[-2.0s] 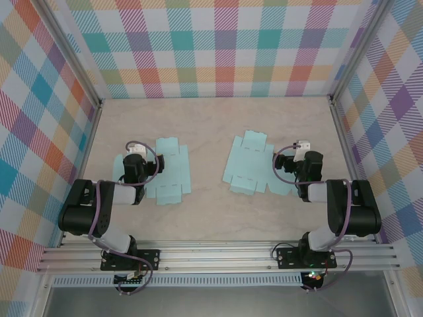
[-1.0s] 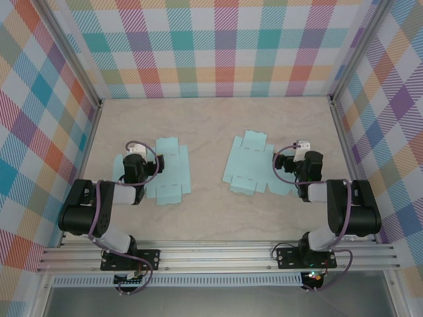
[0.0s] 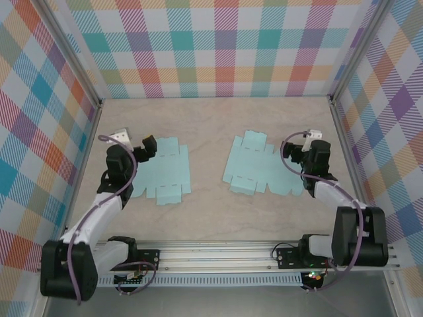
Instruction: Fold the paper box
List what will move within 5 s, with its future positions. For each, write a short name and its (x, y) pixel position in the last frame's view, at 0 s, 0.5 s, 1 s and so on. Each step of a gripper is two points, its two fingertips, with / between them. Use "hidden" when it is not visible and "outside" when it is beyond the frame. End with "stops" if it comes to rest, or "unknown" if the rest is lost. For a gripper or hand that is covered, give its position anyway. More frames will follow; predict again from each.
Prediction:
light blue paper box blank: (262, 165) (262, 165) (262, 165) (262, 165) (250, 160) (239, 158) (239, 158) (239, 160) (241, 161) (239, 168) (239, 168)
robot's left gripper: (126, 142)/(149, 137) (154, 164)/(175, 158) (152, 168)/(173, 160) (154, 167)/(174, 157) (171, 170)/(185, 161) (179, 180)/(192, 172) (200, 175)/(212, 167) (211, 169)/(211, 168) (208, 153)/(208, 153) stops
robot's right gripper: (287, 142)/(309, 145) (285, 158)/(308, 165) (284, 179)/(299, 184) (280, 186)/(290, 190) (260, 186)/(268, 188) (235, 185)/(243, 187) (241, 172)/(254, 176) (242, 173)/(263, 178) (261, 161)/(283, 167) (274, 154)/(291, 158) (269, 151)/(281, 153)

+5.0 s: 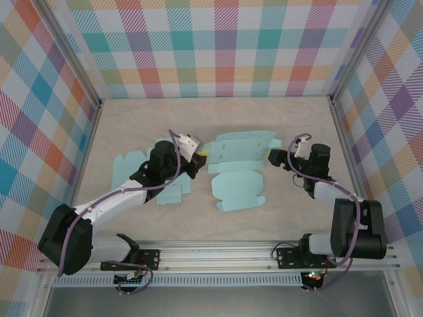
light blue paper box blank: (239, 168) (239, 167) (235, 160) (233, 153) (231, 153) (229, 153) (229, 154) (229, 155) (229, 156) (231, 160) (240, 154)
robot's left gripper: (207, 153)/(207, 154) (207, 153)/(207, 154) (198, 145)/(200, 147) (174, 129)/(195, 142) (165, 105)/(189, 123) (198, 102)/(211, 126) (208, 100)/(216, 124) (215, 102)/(219, 122) (218, 118)/(218, 122) (216, 125)/(216, 125) (214, 127)/(214, 127)
robot's right gripper: (269, 151)/(281, 153) (267, 149)/(273, 149) (268, 149)/(268, 149) (263, 154)/(263, 154) (260, 153)/(261, 153) (258, 152)/(258, 152) (256, 151)/(257, 150) (256, 152)/(257, 152) (256, 152)/(257, 152) (263, 149)/(264, 148) (262, 146)/(274, 144)

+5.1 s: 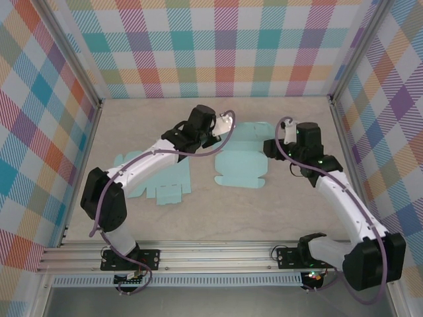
light blue paper box blank: (241, 153) (242, 157) (243, 160) (242, 162) (238, 164) (237, 166) (244, 168) stops
robot's left gripper: (214, 125)/(214, 125) (217, 133)/(217, 133) (224, 134)/(224, 134) (225, 139)/(225, 139) (224, 140)/(224, 140) (223, 143)/(223, 143) (226, 147)/(226, 147) stops
robot's right gripper: (266, 143)/(279, 142) (279, 137)/(295, 141) (268, 130)/(281, 137) (260, 128)/(269, 134) (254, 137)/(261, 143) (253, 142)/(258, 149) (256, 140)/(261, 147) (260, 145)/(267, 152) (279, 159)/(284, 164) (270, 167)/(274, 170) (265, 160)/(271, 165)

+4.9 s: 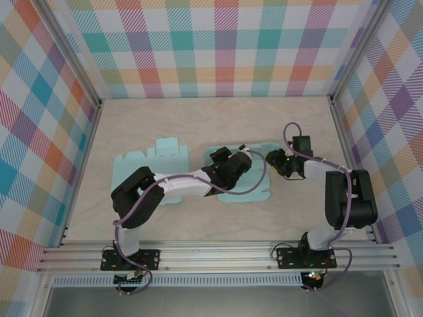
light blue paper box blank: (243, 170) (243, 170) (241, 166) (235, 164) (235, 170) (237, 170) (239, 169) (239, 168) (237, 166) stops
robot's right gripper: (266, 160)/(271, 165) (264, 160)/(271, 166) (260, 156)/(263, 158) (250, 157)/(253, 160) (265, 156)/(273, 161) (288, 149)/(293, 155) (275, 149)/(279, 154) (270, 149)/(274, 153) (266, 152)/(270, 157) (262, 158)/(268, 162) (257, 159)/(263, 162)

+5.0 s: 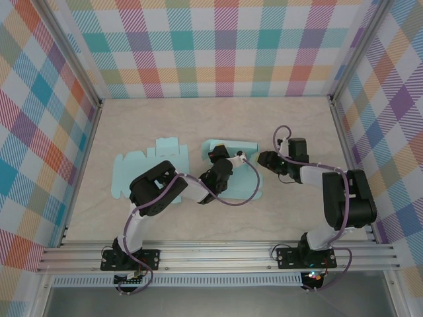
light blue paper box blank: (235, 168) (235, 168) (235, 168) (235, 168) (236, 167) (239, 165) (242, 163) (246, 166) (247, 168) stops
robot's left gripper: (221, 144)/(221, 144) (221, 144)/(221, 144) (221, 144)/(221, 145) (221, 144)/(222, 145) (223, 145)/(223, 145) (218, 138)/(224, 146) (173, 140)/(200, 142) (177, 144)/(200, 142) (195, 148)/(217, 148) (205, 147)/(226, 149) (210, 149)/(228, 149)
robot's right gripper: (258, 159)/(264, 162) (256, 162)/(262, 164) (255, 163)/(262, 166) (251, 161)/(260, 163) (252, 157)/(259, 158) (256, 156)/(258, 156) (259, 151)/(260, 151) (266, 150)/(267, 150) (266, 154)/(268, 154) stops

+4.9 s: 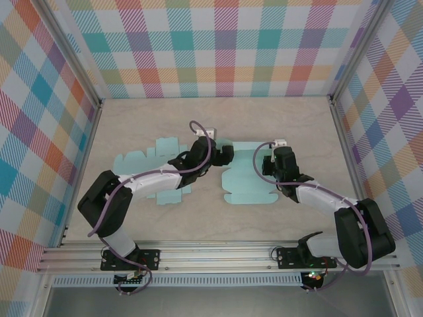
robot's left gripper: (209, 148)/(229, 149) (206, 153)/(224, 152) (214, 153)/(233, 151) (199, 163)/(220, 160) (210, 179)/(227, 178) (219, 167)/(235, 166) (227, 163)/(239, 163) (232, 163)/(242, 162) (228, 162)/(238, 164) (193, 150)/(206, 151) (186, 149)/(199, 149)

